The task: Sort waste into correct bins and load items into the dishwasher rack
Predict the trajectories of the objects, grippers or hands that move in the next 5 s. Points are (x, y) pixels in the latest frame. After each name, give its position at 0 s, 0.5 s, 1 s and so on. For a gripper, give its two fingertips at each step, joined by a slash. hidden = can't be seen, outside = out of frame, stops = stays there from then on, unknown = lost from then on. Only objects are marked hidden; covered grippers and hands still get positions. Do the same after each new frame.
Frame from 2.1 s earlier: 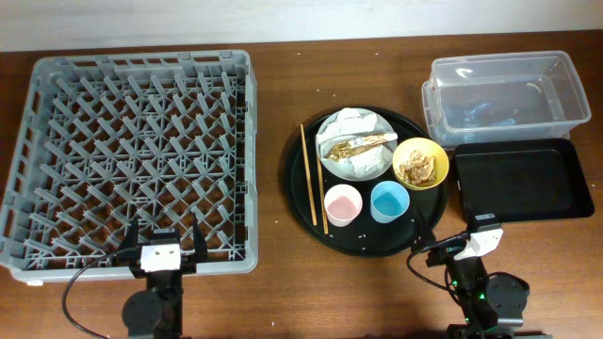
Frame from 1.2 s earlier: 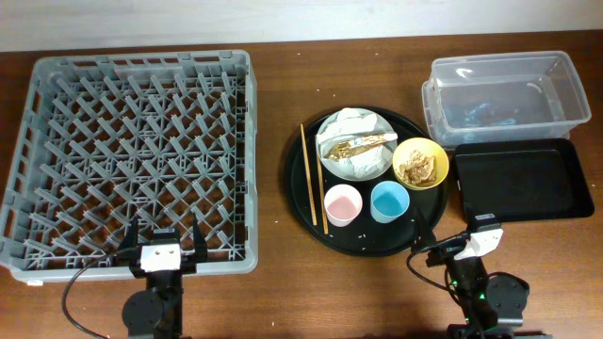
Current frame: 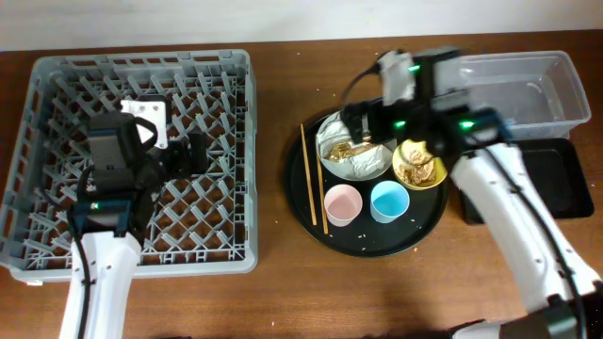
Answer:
gold foil wrapper: (359, 146) (357, 147) (355, 149) (422, 125) (476, 105) (480, 105) (478, 107) hidden hidden hidden (480, 105)
crumpled white napkin: (360, 151) (360, 151) (359, 147) (428, 118) (475, 108) (475, 113) (473, 112) hidden hidden hidden (473, 112)
crumpled white napkin: (345, 129) (345, 129) (345, 129) (345, 129) (345, 129) (362, 116) (390, 95) hidden hidden hidden (487, 112)
robot's left gripper: (152, 136)/(202, 135) (156, 146)/(205, 144) stops
robot's right gripper: (341, 115)/(384, 106) (337, 121)/(374, 140) (354, 146)/(354, 146) (458, 57)/(459, 57) (441, 48)/(477, 69) (333, 127)/(360, 127) (360, 118)/(360, 118) (464, 65)/(501, 84) (401, 136)/(440, 143) (409, 143)/(444, 146) (387, 159)/(402, 158)

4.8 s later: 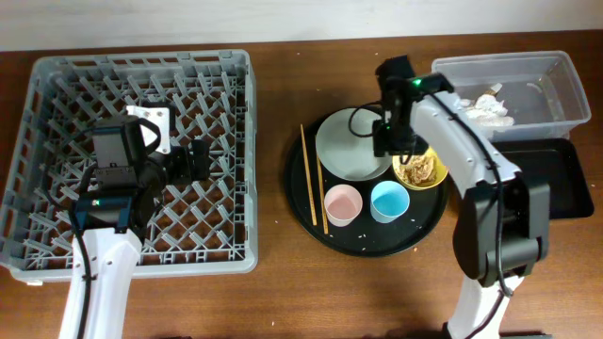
yellow bowl: (420, 164) (420, 164) (428, 136) (481, 154) (509, 159) (517, 150) (515, 146) (506, 183) (504, 192) stops
food scraps: (417, 169) (417, 169) (429, 141) (488, 156) (509, 170) (500, 180) (518, 189) (525, 191) (526, 191) hidden hidden
robot's right gripper: (384, 151)/(408, 150) (390, 164)/(403, 164) (400, 137)/(401, 137) (482, 118)/(482, 118) (495, 161)/(495, 161) (500, 139)/(500, 140) (531, 143)/(531, 143) (501, 142)/(503, 146) (478, 159)/(497, 164) (468, 192)/(484, 196) (477, 190)/(478, 191)

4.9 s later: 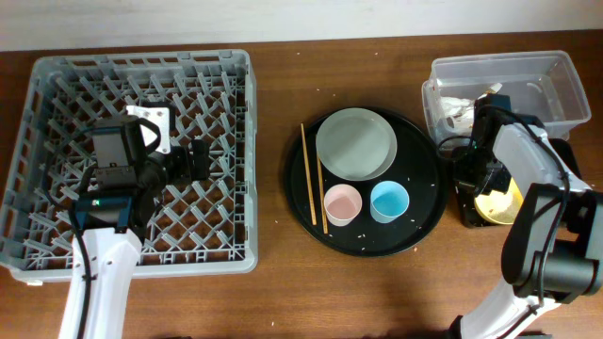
yellow bowl: (500, 197) (499, 172) (504, 153) (528, 151) (510, 142) (457, 158) (418, 171) stops
pink cup: (343, 204) (343, 204) (343, 204) (343, 204) (343, 204) (343, 204) (343, 204) (343, 204) (343, 204) (339, 203) (307, 155)
robot's left gripper: (157, 148)/(205, 147) (157, 148)/(205, 147) (157, 148)/(205, 147) (157, 148)/(205, 147) (157, 148)/(205, 147) (157, 148)/(205, 147) (157, 148)/(205, 147) (157, 148)/(205, 147) (157, 148)/(205, 147) (158, 155)/(207, 153) (245, 120)/(259, 129)
robot's right gripper: (477, 191)/(478, 191) (490, 151)/(490, 151) (491, 155)/(491, 156) (526, 154)/(526, 154) (514, 144)/(514, 144) (407, 165)/(408, 165) (394, 166)/(414, 167) (340, 161)/(375, 156) (351, 186)/(370, 178) (354, 193)/(355, 193) (319, 115)/(319, 115)

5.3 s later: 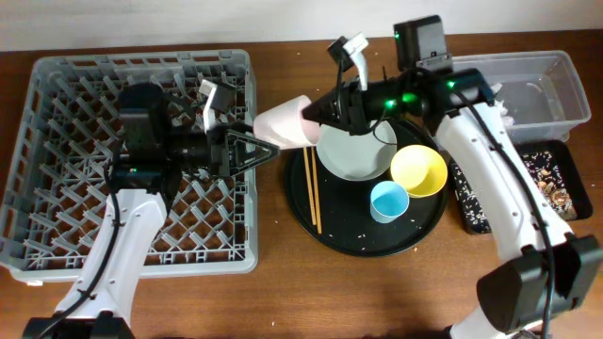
pink cup: (286, 124) (273, 131) (249, 121) (212, 104) hidden (227, 210) stops
blue cup: (389, 202) (389, 202) (389, 202) (389, 202) (389, 202) (389, 202) (373, 197) (337, 163) (294, 118) (268, 132) (224, 158)
robot's left gripper: (278, 140)/(276, 150) (283, 141)/(282, 148) (278, 129)/(279, 139) (222, 101)/(226, 114) (206, 178)/(237, 179) (198, 188)/(246, 190) (255, 149)/(298, 150) (274, 124)/(291, 116) (302, 127)/(302, 125) (237, 136)/(258, 131) (207, 157)/(235, 158)
robot's right gripper: (302, 116)/(302, 115) (277, 125)/(278, 124) (279, 132)/(283, 129) (354, 110)/(379, 111) (360, 122)/(393, 124) (365, 133)/(396, 135) (405, 200)/(414, 199) (350, 130)/(350, 130) (302, 114)/(302, 114) (360, 123)/(397, 129) (367, 128)/(406, 134)

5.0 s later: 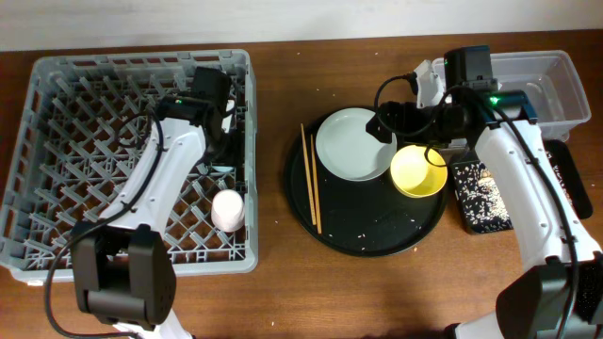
robot's left gripper: (207, 157)/(235, 158) (192, 136)/(240, 139) (191, 131)/(240, 134) (191, 131)/(240, 134) (191, 131)/(240, 134) (191, 131)/(240, 134) (191, 131)/(240, 134) (191, 131)/(240, 134) (191, 131)/(240, 134) (192, 126)/(241, 128) (361, 122)/(400, 139)
robot's right gripper: (367, 128)/(406, 134) (369, 133)/(410, 139) (372, 137)/(414, 142) (375, 147)/(416, 151) (361, 142)/(408, 143) (353, 151)/(399, 153) (353, 156)/(399, 158) (355, 140)/(398, 139) (360, 138)/(405, 136) (351, 129)/(396, 128) (483, 114)/(531, 140)

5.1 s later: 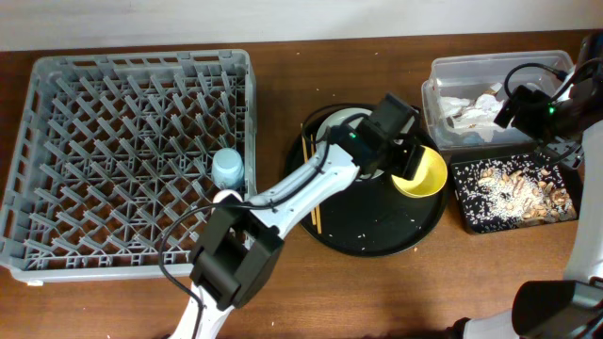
yellow bowl: (418, 171) (421, 174) (286, 92) (209, 83) (196, 94) (211, 104) (220, 108) (227, 111) (224, 116) stops
robot's left gripper: (385, 145)/(419, 159) (399, 162)/(401, 163) (281, 66)/(281, 66) (183, 71)/(183, 71) (190, 86)/(190, 86) (206, 84)/(222, 94) (260, 90)/(284, 104) (272, 105)/(286, 128) (250, 83)/(265, 106) (335, 138)/(355, 143) (315, 130)/(325, 130)

